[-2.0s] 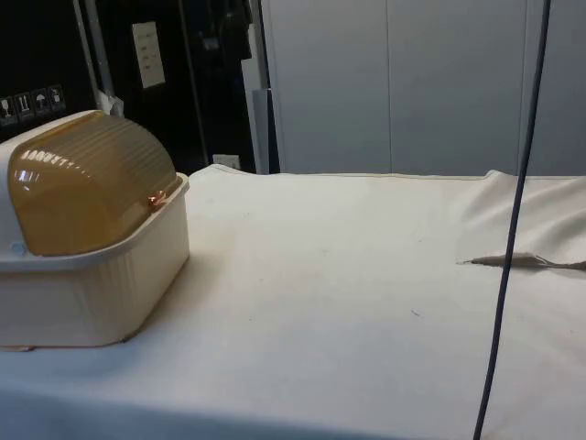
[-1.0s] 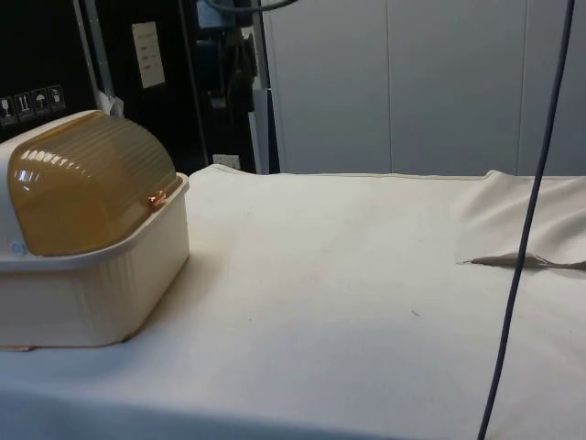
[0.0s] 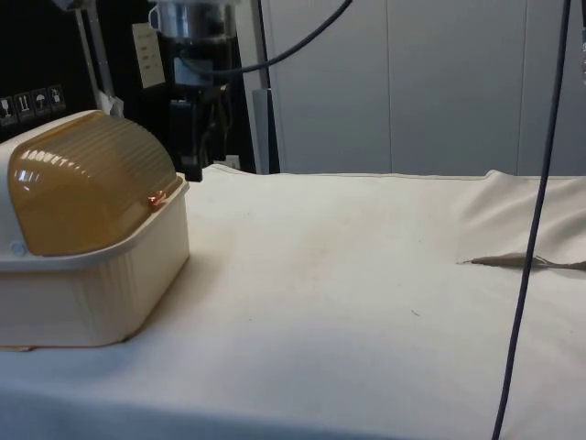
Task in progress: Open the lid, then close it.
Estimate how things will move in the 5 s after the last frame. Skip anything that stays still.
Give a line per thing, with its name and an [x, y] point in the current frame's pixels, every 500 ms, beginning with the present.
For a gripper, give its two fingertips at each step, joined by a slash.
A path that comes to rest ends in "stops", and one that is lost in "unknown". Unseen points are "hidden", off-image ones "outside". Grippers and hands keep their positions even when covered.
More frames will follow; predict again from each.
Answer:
translucent amber lid: [91, 184] [91, 184] [91, 184] [91, 184] [91, 184] [91, 184] [91, 184] [85, 181] [77, 176] [71, 171] [65, 168]
black robot gripper: [193, 180]/[217, 159] [188, 191]/[211, 169] [183, 200]/[205, 179] [183, 201]/[196, 186] [183, 202]/[188, 194] [179, 202]/[183, 196] [170, 204]/[174, 198] [162, 198]/[167, 191] [151, 181]/[156, 175] [136, 164]/[141, 159] [119, 148]/[125, 143]

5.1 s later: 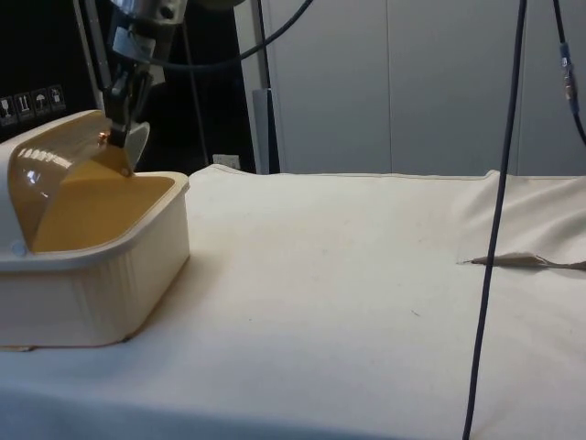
black robot gripper: [115, 145]/[122, 140] [94, 130]/[101, 126] [77, 102]/[84, 99] [60, 73]/[67, 71] [45, 51]/[52, 49] [33, 38]/[41, 37] [22, 26]/[30, 25] [13, 29]/[21, 27] [8, 54]/[17, 52] [16, 75]/[26, 72] [29, 88]/[38, 85]

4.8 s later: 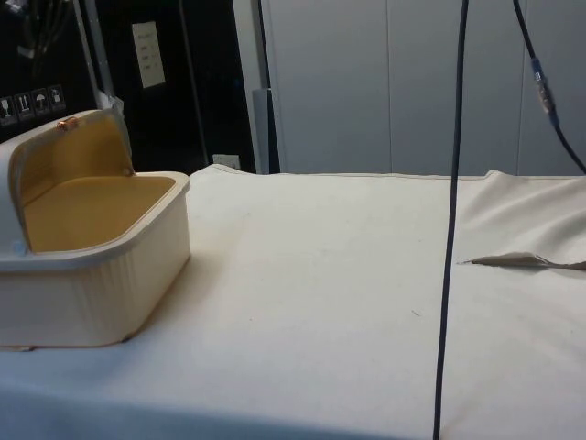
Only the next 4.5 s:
translucent amber lid: [53, 164] [53, 164] [53, 164] [58, 165] [63, 166] [70, 170] [85, 180] [90, 184] stops
black robot gripper: [26, 77]/[35, 74] [35, 104]/[43, 102] [41, 116]/[49, 113] [61, 126]/[68, 122] [81, 135]/[88, 130] [105, 148]/[112, 143] [134, 176]/[141, 171] [164, 199]/[170, 193] [187, 199]/[192, 192] [204, 194]/[209, 188]

